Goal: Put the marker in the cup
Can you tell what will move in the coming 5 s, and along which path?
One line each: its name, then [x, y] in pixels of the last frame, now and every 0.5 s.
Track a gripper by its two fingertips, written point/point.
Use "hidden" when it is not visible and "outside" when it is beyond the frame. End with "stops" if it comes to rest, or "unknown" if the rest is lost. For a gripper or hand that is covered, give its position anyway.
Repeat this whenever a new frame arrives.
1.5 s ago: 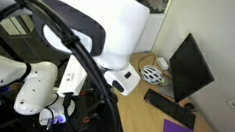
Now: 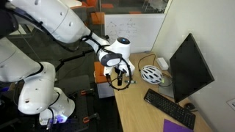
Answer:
green and white marker: [130, 82] [130, 82] [130, 82] [130, 82] [130, 82] [130, 82] [130, 83] [134, 82] [135, 80] [133, 77] [130, 74]
gripper: [120, 85]/[120, 76] [120, 85]/[121, 76] [124, 85]/[125, 77] [131, 85]/[130, 78] [134, 85]/[132, 79] [133, 86]/[132, 80] [133, 84]/[133, 82] [136, 84]/[135, 82] [140, 80]/[139, 78] [137, 74]/[136, 73] [134, 69]/[133, 69]

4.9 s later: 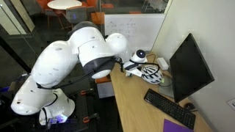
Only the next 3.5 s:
gripper: [134, 69]/[133, 69] [134, 69]/[132, 69] [135, 63]/[133, 62] [134, 62]/[132, 62] [134, 61]/[132, 61] [134, 62]/[132, 62] [133, 64]/[131, 64] [136, 64]/[129, 63]

